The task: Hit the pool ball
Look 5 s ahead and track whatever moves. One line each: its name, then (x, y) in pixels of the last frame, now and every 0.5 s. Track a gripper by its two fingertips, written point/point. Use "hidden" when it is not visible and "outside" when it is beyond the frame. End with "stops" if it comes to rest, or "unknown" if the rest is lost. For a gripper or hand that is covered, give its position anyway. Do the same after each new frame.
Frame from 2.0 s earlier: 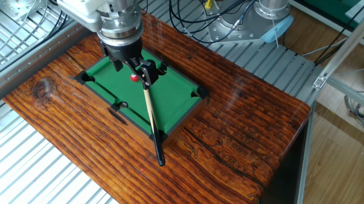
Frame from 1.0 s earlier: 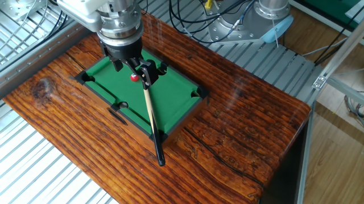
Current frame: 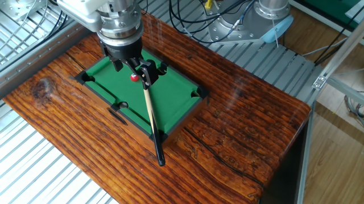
gripper: (145, 85)/(120, 68) (145, 85)/(120, 68) (145, 85)/(120, 68) (145, 85)/(120, 68) (133, 79)/(133, 79) (138, 83)/(137, 83) (139, 87)/(139, 87) (141, 104)/(140, 104) (144, 114)/(144, 114) (145, 115)/(144, 115) (148, 114)/(147, 114)

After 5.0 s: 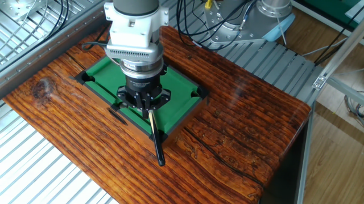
gripper: (147, 115)/(147, 115) (146, 108)/(145, 108) (164, 118)/(137, 117) (158, 137)/(134, 138) (162, 140)/(141, 142) (166, 140)/(147, 142) (166, 137)/(148, 139) (167, 136)/(148, 137) (166, 138)/(149, 139) stops

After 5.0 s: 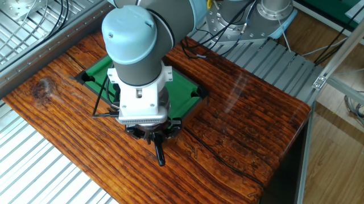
wooden cue with black handle: (152, 119) (152, 119) (152, 119) (156, 119) (157, 115) (158, 113) (159, 112) (159, 110) (158, 105) (153, 98) (151, 94)
gripper: (166, 140)/(150, 141) (168, 142)/(152, 144) (167, 143)/(153, 145) (164, 144)/(156, 144) (163, 141)/(159, 141) (164, 138)/(164, 138) (165, 135)/(165, 135) (167, 134)/(167, 134) (167, 127)/(167, 127) (162, 121)/(162, 121) (159, 114)/(158, 114)

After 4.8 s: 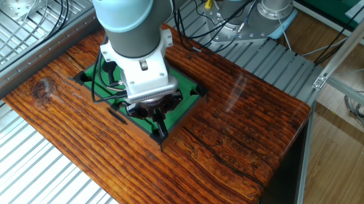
wooden cue with black handle: (150, 94) (153, 95) (156, 103) (158, 126) (150, 139) (143, 142) (142, 140) (144, 137) (146, 136) (145, 134) (142, 122)
gripper: (159, 116)/(159, 117) (161, 116)/(161, 116) (166, 124)/(166, 124) (166, 148)/(165, 148) (154, 164)/(154, 164) (149, 165)/(148, 165) (145, 162)/(145, 162) (150, 160)/(150, 160) (153, 157)/(152, 158) (152, 157)/(151, 157) (148, 150)/(147, 150)

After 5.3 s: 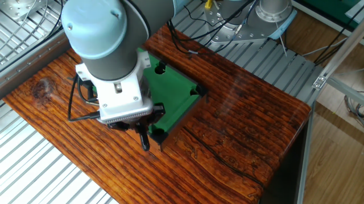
wooden cue with black handle: (137, 105) (138, 113) (138, 115) (139, 117) (137, 108) (137, 104) (138, 106) (138, 101) (138, 97) (137, 92) (138, 102)
gripper: (142, 129)/(142, 129) (143, 136)/(143, 136) (145, 139)/(145, 139) (146, 141)/(145, 141) (145, 134)/(145, 134) (144, 127)/(143, 127) (145, 132)/(145, 132) (148, 124)/(147, 124) (147, 116)/(147, 116) (146, 115)/(145, 115) (144, 126)/(144, 126)

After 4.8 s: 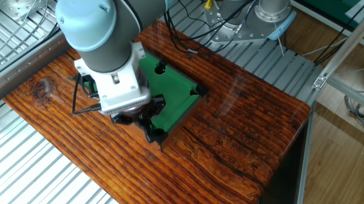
wooden cue with black handle: (138, 99) (139, 107) (141, 113) (145, 115) (148, 118) (149, 118) (149, 117) (145, 116) (139, 114) (132, 108) (127, 101)
gripper: (146, 120)/(145, 120) (144, 130)/(143, 130) (150, 135)/(150, 135) (156, 140)/(156, 140) (159, 141)/(158, 141) (159, 140)/(159, 140) (159, 140)/(158, 140) (155, 139)/(154, 139) (147, 137)/(147, 138) (137, 131)/(137, 131) (130, 123)/(130, 123)

